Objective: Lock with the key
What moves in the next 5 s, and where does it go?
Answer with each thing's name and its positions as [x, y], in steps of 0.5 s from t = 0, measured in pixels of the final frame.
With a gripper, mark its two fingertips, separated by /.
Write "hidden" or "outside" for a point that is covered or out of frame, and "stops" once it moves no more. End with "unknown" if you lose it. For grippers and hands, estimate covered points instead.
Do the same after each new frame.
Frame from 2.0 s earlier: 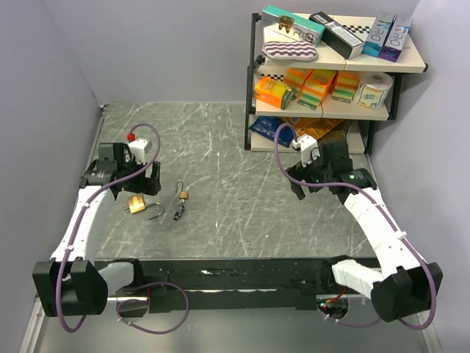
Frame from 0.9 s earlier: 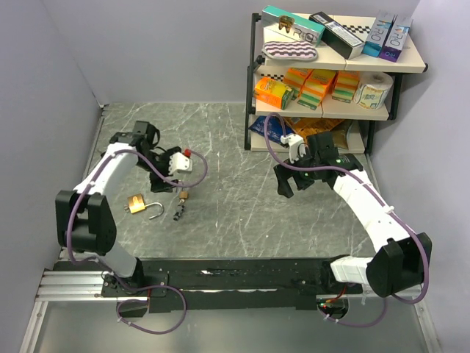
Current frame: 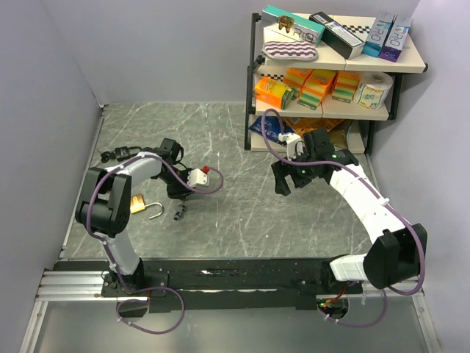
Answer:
small brass padlock: hidden hidden hidden [186, 189] [190, 179] [193, 169] [201, 165] [203, 164] [204, 163] [211, 164] [214, 164]
key with dark keychain: [179, 210] [181, 210] [182, 209] [186, 207] [198, 186] [203, 171] [210, 170] [214, 171] [213, 170] [218, 168] [222, 168]
robot's left gripper: [186, 191]/[185, 200] [186, 190]/[185, 200] [187, 193]/[187, 197] [190, 188]/[192, 192] [193, 174]/[198, 174] [194, 162]/[199, 161] [204, 158]/[208, 157] [207, 157]/[211, 156] [206, 156]/[210, 153] [188, 151]/[207, 140] [186, 172]/[201, 180]
robot's right gripper: [276, 191]/[294, 180] [276, 191]/[294, 180] [275, 191]/[293, 180] [267, 185]/[285, 177] [245, 169]/[261, 165] [217, 164]/[230, 164] [204, 164]/[216, 163] [203, 162]/[210, 161] [205, 161]/[208, 161] [210, 154]/[212, 155] [219, 153]/[221, 154]

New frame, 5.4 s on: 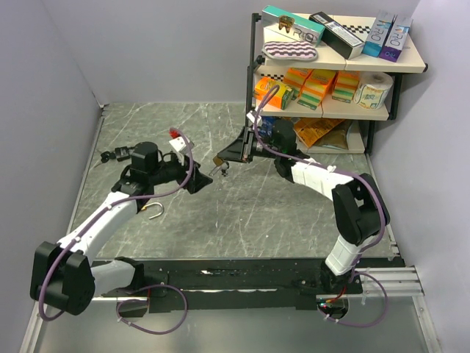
small brass padlock: [217, 164] [214, 164] [217, 169] [225, 187] [233, 204] [236, 209] [236, 209] [236, 210] [236, 211] [235, 210] [236, 202]
key with dark keychain: [225, 168] [223, 170] [227, 175] [235, 193] [245, 211] [250, 214] [250, 211] [250, 215] hidden hidden hidden
robot's left gripper: [200, 166]/[212, 180] [213, 170]/[214, 172] [215, 176]/[215, 176] [218, 193]/[218, 193] [228, 207]/[228, 207] [232, 217]/[232, 217] [232, 218]/[232, 218] [232, 218]/[232, 218] [232, 216]/[233, 219] [214, 190]/[219, 203] [225, 192]/[228, 202]
robot's right gripper: [217, 155]/[219, 156] [215, 156]/[216, 157] [223, 156]/[228, 157] [249, 182]/[254, 159] [246, 205]/[246, 180] [241, 210]/[240, 191] [244, 214]/[242, 195] [239, 215]/[237, 205] [239, 213]/[238, 207] [241, 209]/[241, 203] [238, 204]/[238, 200]

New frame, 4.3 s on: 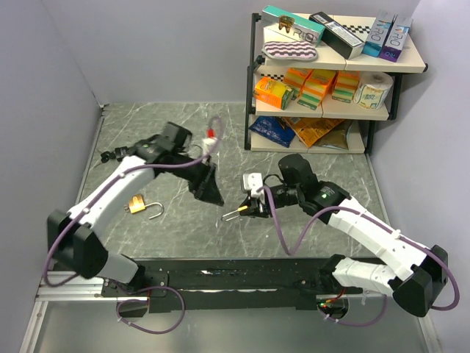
small brass padlock: [235, 213] [236, 205] [237, 198] [237, 196] [237, 196] [238, 197] [238, 199] [239, 198] [236, 200] [235, 205] [236, 207]
robot's left gripper: [220, 195]/[225, 204] [221, 193]/[225, 209] [226, 194]/[229, 201] [228, 199]/[228, 201] [229, 201]/[229, 201] [230, 203]/[230, 203] [232, 204]/[232, 204] [232, 205]/[232, 205] [222, 202]/[222, 202] [227, 211]/[227, 211] [227, 211]/[227, 211]
robot's right gripper: [240, 213]/[239, 207] [239, 203]/[239, 198] [239, 203]/[239, 199] [239, 202]/[239, 198] [239, 201]/[239, 197] [239, 203]/[239, 198] [238, 205]/[238, 201] [239, 207]/[239, 203] [254, 201]/[253, 185] [249, 207]/[248, 197] [249, 211]/[248, 205]

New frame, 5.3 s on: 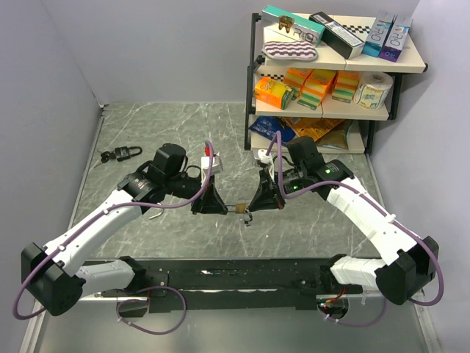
small brass padlock: [236, 208] [233, 202] [227, 199] [228, 194] [228, 193] [228, 194] [235, 203] [238, 207] hidden hidden [281, 185]
key with dark keychain: [248, 217] [250, 212] [289, 204] [329, 199] [336, 195] [334, 192] hidden [335, 193] [335, 193] [335, 193] hidden
robot's left gripper: [227, 211]/[227, 211] [223, 205]/[223, 205] [218, 203]/[218, 204] [219, 198]/[219, 198] [220, 194]/[220, 194] [220, 198]/[220, 198] [226, 205]/[226, 205] [231, 210]/[231, 210] [231, 210]/[231, 210] [226, 205]/[233, 208] [198, 173]/[213, 179]
robot's right gripper: [248, 209]/[248, 209] [256, 204]/[256, 204] [290, 198]/[290, 198] [338, 192]/[338, 192] [345, 186]/[345, 186] [336, 182]/[350, 177] [276, 195]/[285, 172] [247, 217]/[246, 191] [241, 216]/[240, 197] [243, 209]/[243, 201] [279, 192]/[285, 187]

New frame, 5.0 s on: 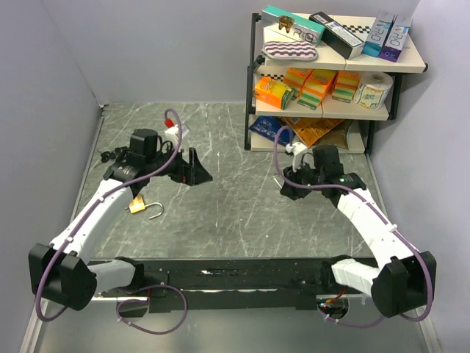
small brass padlock: [281, 185] hidden [319, 192] stops
large brass padlock: [142, 206] [142, 206] [142, 206] [142, 206] [142, 206] [142, 206] [142, 206] [142, 206] [148, 198] [166, 172] [176, 161]
robot's left gripper: [196, 172]/[212, 177] [190, 170]/[207, 176] [185, 171]/[204, 175] [182, 172]/[202, 176] [167, 180]/[186, 189] [132, 181]/[149, 193] [129, 190]/[140, 206] [133, 193]/[142, 212] [138, 197]/[145, 208] [157, 171]/[169, 173] [177, 162]/[186, 151]
robot's right gripper: [281, 192]/[287, 187] [303, 198]/[311, 199] [314, 193]/[321, 195] [315, 193]/[324, 195] [306, 187]/[326, 190] [280, 170]/[301, 162] [287, 158]/[306, 151] [284, 161]/[302, 153] [278, 165]/[295, 157] [269, 164]/[287, 154] [240, 164]/[256, 152]

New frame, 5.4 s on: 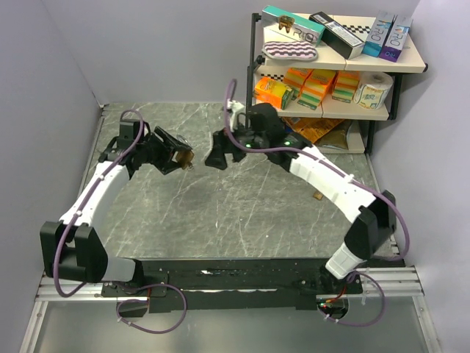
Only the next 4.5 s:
large brass padlock: [184, 154] [181, 152] [181, 151] [192, 158] [210, 168] [232, 182] [236, 192] [236, 193] [233, 184] [235, 179]
robot's left gripper: [182, 163]/[190, 148] [185, 161]/[190, 145] [189, 160]/[193, 143] [185, 161]/[189, 139] [157, 137]/[170, 125] [168, 137]/[180, 154] [218, 179]/[218, 204] [227, 194]/[227, 195] [223, 192]/[223, 194] [227, 191]/[227, 191]
robot's right gripper: [205, 163]/[221, 151] [181, 162]/[198, 152] [184, 155]/[189, 153] [183, 155]/[187, 153] [211, 173]/[214, 171] [233, 190]/[234, 185] [237, 200]/[236, 195] [236, 200]/[236, 195] [240, 211]/[238, 183] [241, 209]/[241, 180]

